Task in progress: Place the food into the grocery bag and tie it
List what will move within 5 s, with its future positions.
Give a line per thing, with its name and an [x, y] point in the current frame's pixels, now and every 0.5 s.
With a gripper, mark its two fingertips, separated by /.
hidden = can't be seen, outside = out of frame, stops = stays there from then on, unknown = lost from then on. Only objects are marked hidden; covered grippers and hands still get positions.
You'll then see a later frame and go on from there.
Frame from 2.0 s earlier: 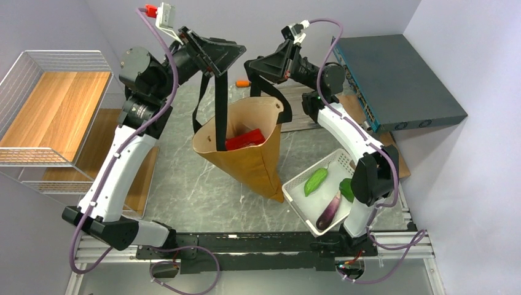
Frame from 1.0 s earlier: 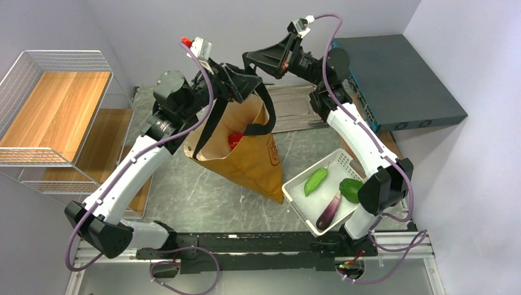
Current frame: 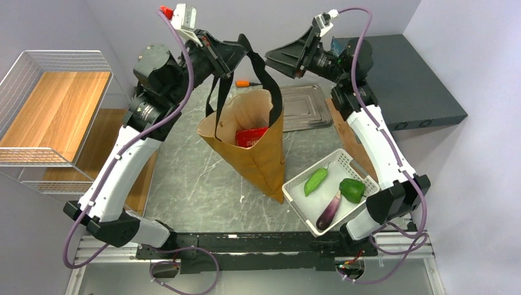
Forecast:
robot's left gripper: [248, 46]/[248, 46] [256, 38]/[256, 38] [261, 36]/[261, 36] [262, 36]/[262, 36] [263, 36]/[263, 36] [263, 36]/[263, 36] [263, 36]/[263, 36] [262, 34]/[262, 34] [262, 34]/[262, 34] [264, 32]/[264, 32] [259, 29]/[269, 30]
robot's right gripper: [266, 53]/[266, 60] [282, 72]/[289, 73] [274, 74]/[282, 73] [257, 73]/[264, 72] [249, 66]/[256, 65] [253, 64]/[253, 64] [255, 78]/[263, 78] [259, 81]/[275, 82] [256, 75]/[261, 76] [256, 60]/[257, 60] [257, 61]/[257, 61]

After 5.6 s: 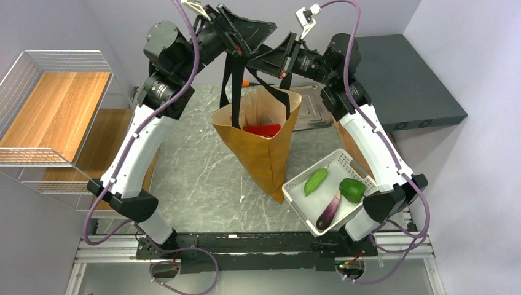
brown grocery bag with black handles: [259, 131] [261, 131] [261, 132] [263, 132] [257, 133] [255, 131] [255, 130] [253, 129] [252, 128] [254, 123] [258, 115]
robot's left gripper: [259, 22]/[274, 24] [274, 31]/[280, 36] [276, 37]/[277, 42] [273, 44]/[273, 46] [278, 48]/[280, 50] [275, 40]/[281, 40] [250, 29]/[264, 24] [259, 36]/[267, 32] [265, 41]/[264, 39] [257, 44]/[255, 47] [233, 37]/[243, 44]
robot's right gripper: [248, 62]/[248, 62] [239, 70]/[239, 70] [239, 71]/[239, 71] [241, 62]/[241, 62] [231, 61]/[231, 61] [227, 56]/[227, 56] [234, 54]/[234, 54] [243, 57]/[243, 57] [250, 51]/[250, 51] [264, 37]/[264, 37] [268, 34]/[268, 34]

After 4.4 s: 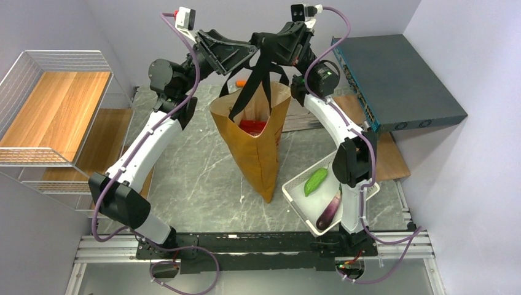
brown grocery bag with black handles: [254, 125] [258, 115] [256, 119] stops
robot's left gripper: [258, 45]/[256, 47] [235, 38]/[243, 42] [255, 58]/[264, 73] [266, 61]/[279, 82] [275, 70]/[285, 91] [278, 76]/[287, 97] [261, 62]/[271, 79] [256, 55]/[259, 62] [265, 57]/[265, 58] [244, 52]/[258, 65] [240, 45]/[256, 59]

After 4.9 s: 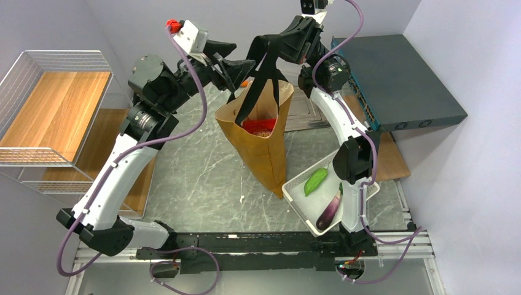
robot's left gripper: [237, 46]/[254, 61] [249, 52]/[249, 52] [238, 34]/[238, 34] [231, 39]/[246, 49] [232, 58]/[240, 68] [266, 64]/[269, 68] [250, 55]/[253, 58] [253, 55]/[257, 59] [249, 52]/[259, 61] [258, 56]/[267, 64] [252, 49]/[271, 66]

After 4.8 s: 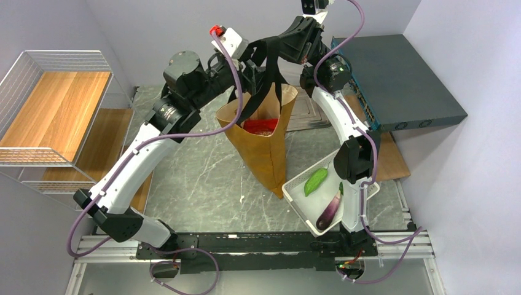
brown grocery bag with black handles: [260, 122] [260, 122] [260, 122] [258, 128] [257, 130] [257, 130] [256, 130] [256, 130] [256, 130] [255, 132] [255, 134]
robot's left gripper: [255, 51]/[272, 68] [258, 51]/[272, 63] [272, 57]/[272, 57] [264, 71]/[264, 71] [260, 73]/[260, 73] [259, 71]/[259, 71] [259, 69]/[259, 69] [257, 68]/[257, 68] [257, 68]/[257, 68] [258, 71]/[258, 71] [262, 79]/[262, 79]
robot's right gripper: [269, 41]/[269, 41] [269, 41]/[269, 41] [270, 41]/[270, 41] [274, 49]/[261, 49] [269, 61]/[259, 66] [265, 79]/[265, 79] [246, 90]/[249, 87] [243, 75]/[249, 71] [243, 63]/[249, 60] [248, 52]/[250, 51] [271, 67]/[271, 67]

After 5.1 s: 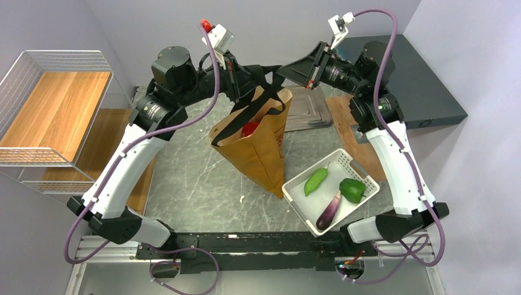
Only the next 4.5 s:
robot's left gripper: [262, 78]/[262, 78] [257, 74]/[257, 74] [260, 67]/[260, 67] [260, 71]/[260, 71] [260, 71]/[260, 71] [260, 71]/[260, 71] [260, 75]/[260, 75] [258, 73]/[258, 73] [261, 77]/[261, 77] [263, 92]/[263, 92]
robot's right gripper: [278, 69]/[278, 69] [289, 66]/[296, 66] [259, 93]/[264, 84] [253, 82]/[264, 67] [253, 72]/[264, 59] [256, 65]/[262, 58] [256, 70]/[271, 54] [252, 75]/[261, 64] [261, 71]/[261, 71] [267, 77]/[267, 77]

